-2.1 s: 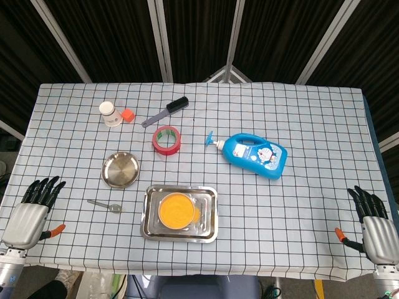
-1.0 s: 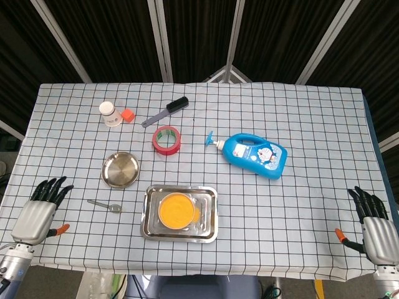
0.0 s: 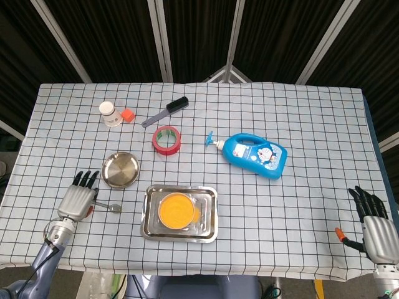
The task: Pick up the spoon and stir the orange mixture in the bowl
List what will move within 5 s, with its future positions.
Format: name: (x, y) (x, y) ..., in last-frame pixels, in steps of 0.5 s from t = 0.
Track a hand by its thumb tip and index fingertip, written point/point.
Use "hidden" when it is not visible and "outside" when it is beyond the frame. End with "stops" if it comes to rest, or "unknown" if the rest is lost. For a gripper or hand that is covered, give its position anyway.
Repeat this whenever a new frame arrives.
metal spoon: (105, 206) (105, 206) (105, 206) (110, 205) (124, 201) (151, 199) (164, 202) stops
left robot hand: (93, 207)/(95, 199) (97, 206)/(98, 201) (98, 206)/(99, 202) (103, 203)/(104, 200) (118, 199)/(119, 195) (144, 197)/(146, 193) (155, 200)/(158, 190) (140, 203)/(146, 181) (115, 209)/(122, 175) (113, 208)/(119, 179) (137, 204)/(139, 196)

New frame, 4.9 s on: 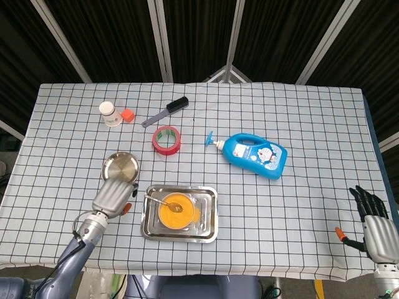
metal spoon: (165, 203) (165, 203) (165, 203) (165, 203) (165, 203) (165, 204) (164, 203) (163, 198) (168, 194) (175, 192) (178, 189)
left robot hand: (131, 204)/(134, 196) (152, 202)/(154, 196) (155, 202)/(157, 197) (159, 203)/(162, 198) (162, 203)/(164, 199) (162, 203)/(164, 199) (160, 201)/(163, 197) (159, 196)/(164, 193) (163, 191)/(170, 188) (169, 190)/(176, 187) (170, 188)/(178, 185)

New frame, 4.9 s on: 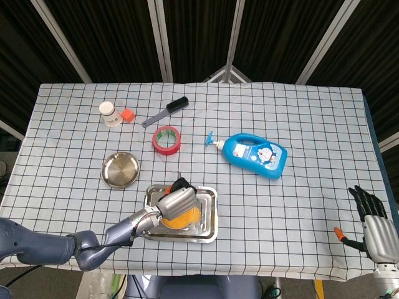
metal spoon: (178, 189) (175, 190) (181, 199) (181, 203) (175, 199) (173, 192) (178, 200) (178, 204) (177, 206) (173, 205) (174, 204)
left robot hand: (170, 188)/(179, 185) (168, 186)/(175, 186) (175, 195)/(182, 193) (175, 199)/(182, 197) (168, 195)/(176, 192) (166, 189)/(173, 186) (170, 196)/(178, 193) (171, 199)/(179, 197) (170, 202)/(177, 199) (166, 201)/(174, 198) (167, 200)/(175, 198)

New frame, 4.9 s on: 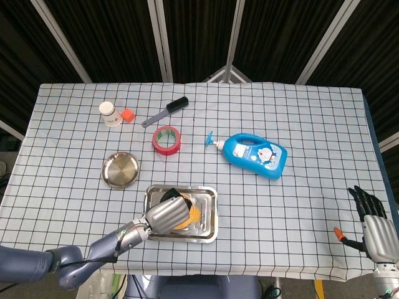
metal spoon: (173, 203) (176, 210) (171, 202) (172, 200) (174, 202) (174, 202) (170, 196) (169, 195) (167, 194) (169, 194) (175, 202)
left robot hand: (166, 199)/(174, 196) (170, 207)/(177, 204) (165, 197)/(172, 195) (165, 196)/(172, 193) (167, 198)/(174, 195) (167, 198)/(174, 196) (163, 191)/(171, 189) (161, 191)/(169, 188) (160, 190)/(167, 187) (162, 190)/(169, 187) (168, 197)/(175, 195)

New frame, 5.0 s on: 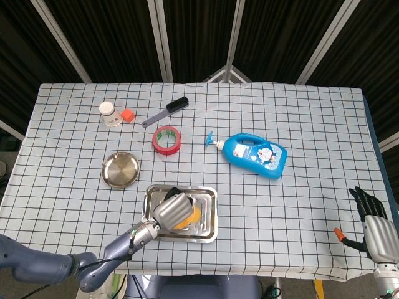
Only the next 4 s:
metal spoon: (175, 202) (176, 208) (170, 203) (170, 200) (170, 198) (159, 189) (130, 173) (111, 169) (112, 171)
left robot hand: (168, 197)/(175, 195) (170, 204)/(177, 202) (163, 199)/(170, 197) (163, 196)/(171, 193) (162, 194)/(170, 192) (152, 187)/(160, 183) (124, 173)/(129, 168) (104, 169)/(108, 164) (104, 173)/(107, 167)

